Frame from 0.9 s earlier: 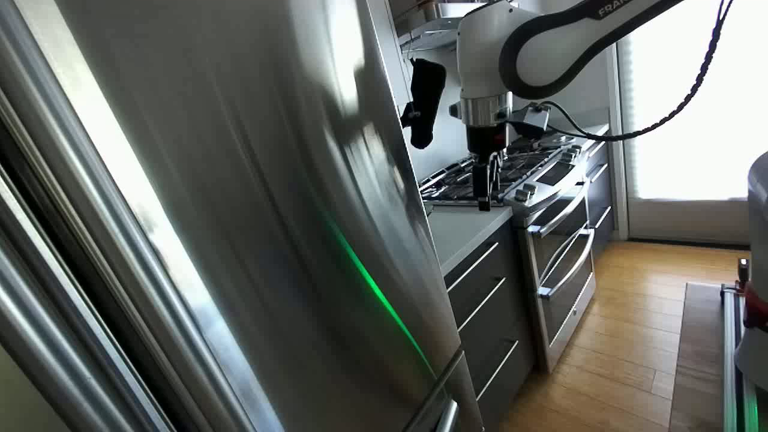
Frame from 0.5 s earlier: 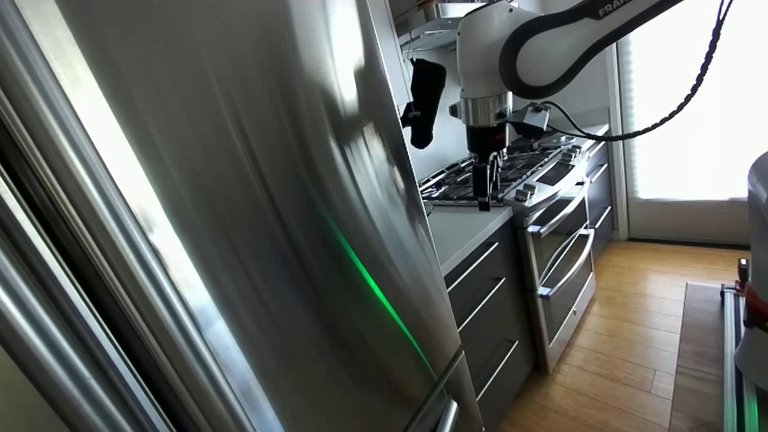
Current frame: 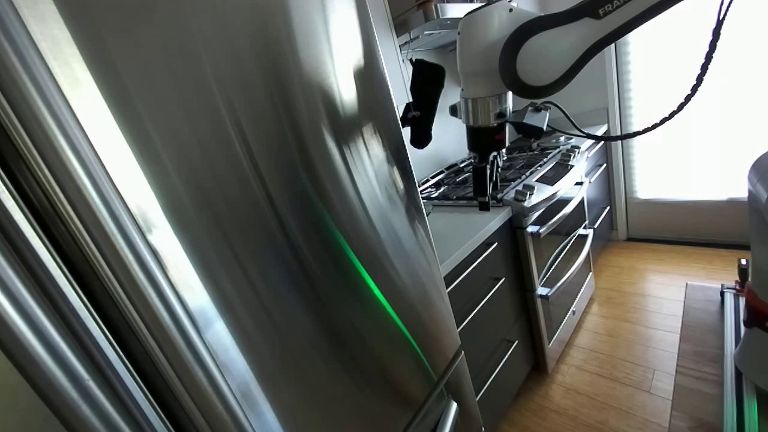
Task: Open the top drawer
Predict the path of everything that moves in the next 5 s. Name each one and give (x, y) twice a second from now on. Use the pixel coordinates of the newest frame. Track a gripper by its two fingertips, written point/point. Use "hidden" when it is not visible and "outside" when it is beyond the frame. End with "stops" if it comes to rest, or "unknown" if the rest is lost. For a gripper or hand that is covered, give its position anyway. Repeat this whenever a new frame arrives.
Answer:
gripper: (492, 190)/(484, 209) (492, 190)/(484, 209) (496, 193)/(484, 212) (529, 222)/(523, 248) (537, 237)/(533, 265) (524, 233)/(528, 261) (497, 236)/(510, 262) (470, 240)/(483, 266) (469, 238)/(482, 265) (472, 250)/(488, 276) (476, 269)/(495, 293)

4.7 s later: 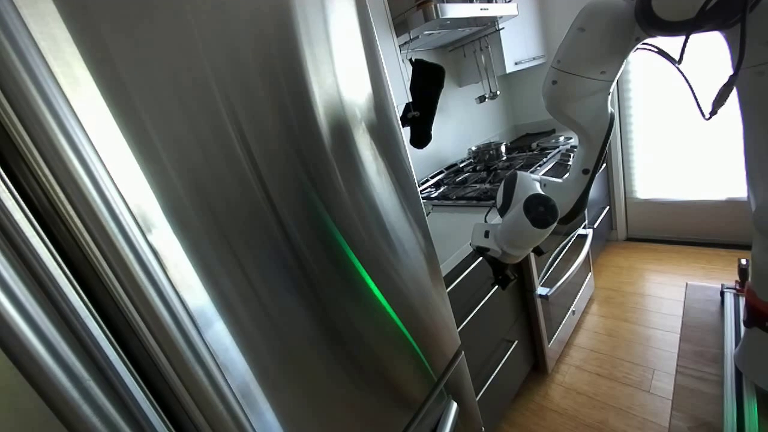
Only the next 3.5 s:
gripper: (473, 258)/(491, 283) (477, 273)/(497, 297) (476, 274)/(496, 297) (464, 267)/(482, 290) (458, 273)/(477, 294) (455, 278)/(475, 298) (453, 280)/(471, 299) (451, 280)/(458, 288)

